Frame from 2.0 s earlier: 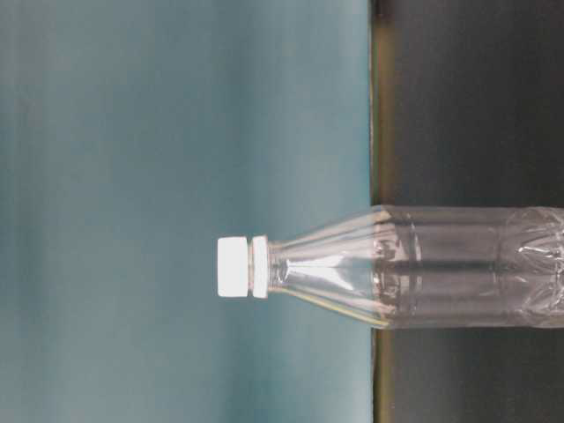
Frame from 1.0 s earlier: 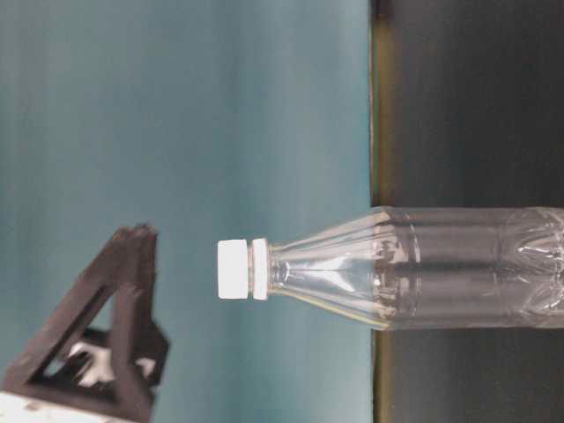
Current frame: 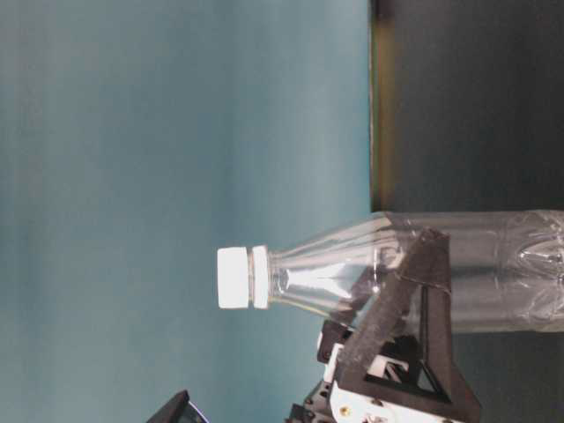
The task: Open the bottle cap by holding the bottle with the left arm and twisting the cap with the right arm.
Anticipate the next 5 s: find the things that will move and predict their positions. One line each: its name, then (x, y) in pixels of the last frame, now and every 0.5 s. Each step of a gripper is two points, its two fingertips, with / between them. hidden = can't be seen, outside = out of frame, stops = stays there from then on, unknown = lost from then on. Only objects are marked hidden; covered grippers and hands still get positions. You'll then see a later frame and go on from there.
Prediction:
clear plastic bottle: (414, 273) (412, 291) (414, 271) stops
white bottle cap: (233, 278) (229, 306) (232, 268) stops
left gripper: outside (109, 3)/(170, 3) (96, 215)/(162, 151) (169, 286)/(210, 203) (208, 300)/(239, 212) (232, 301)/(257, 213) (231, 290)/(245, 235) (231, 272)/(244, 236) (231, 258)/(239, 242) (231, 244)/(234, 249) (170, 250)/(187, 229)
right gripper: (435, 232)/(374, 266) (514, 263)/(438, 284) (520, 249)/(471, 254) (521, 245)/(470, 250) stops

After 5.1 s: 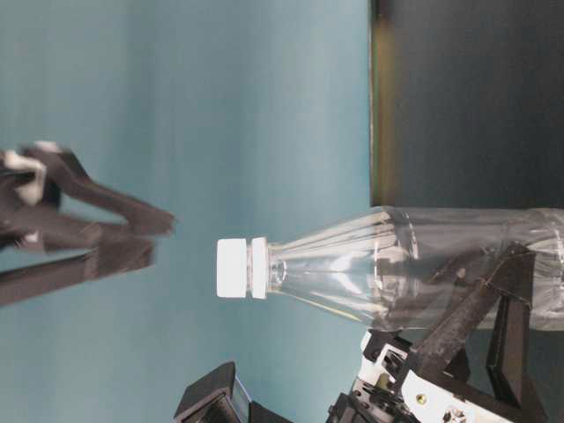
clear plastic bottle: (414, 269) (414, 269) (414, 270) (414, 271) (414, 270) (414, 271) (414, 271) (414, 270) (414, 271) (414, 271) (414, 285)
white bottle cap: (232, 268) (232, 269) (232, 270) (232, 271) (232, 270) (232, 271) (232, 271) (232, 270) (232, 271) (232, 272) (232, 287)
left gripper: (153, 252)/(175, 223) (150, 311)/(175, 217) (213, 305)/(223, 221) (239, 295)/(245, 244) (240, 281)/(240, 256) (242, 260)/(240, 276) (248, 254)/(241, 278) (250, 252)/(241, 275) (259, 198)/(247, 238) (150, 138)/(159, 174) outside
right gripper: (523, 246)/(472, 251) (523, 246)/(472, 251) (524, 247)/(473, 251) (525, 247)/(476, 251) (525, 247)/(479, 250) (526, 248)/(480, 251) (527, 248)/(482, 251) (527, 248)/(482, 251) (526, 247)/(480, 251) (526, 247)/(480, 252) (533, 264)/(483, 265)

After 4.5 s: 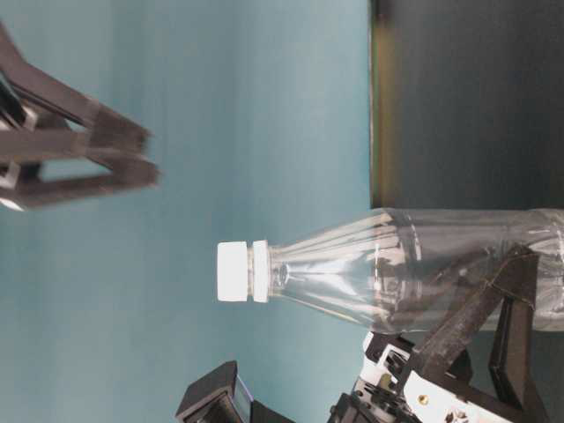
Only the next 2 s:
clear plastic bottle: (414, 271) (414, 285) (414, 300) (414, 308) (414, 306)
white bottle cap: (232, 271) (232, 286) (232, 301) (232, 309) (232, 306)
right gripper: (526, 247)/(480, 251) (533, 263)/(483, 265) (540, 280)/(486, 279) (544, 289)/(487, 287) (543, 288)/(486, 286)

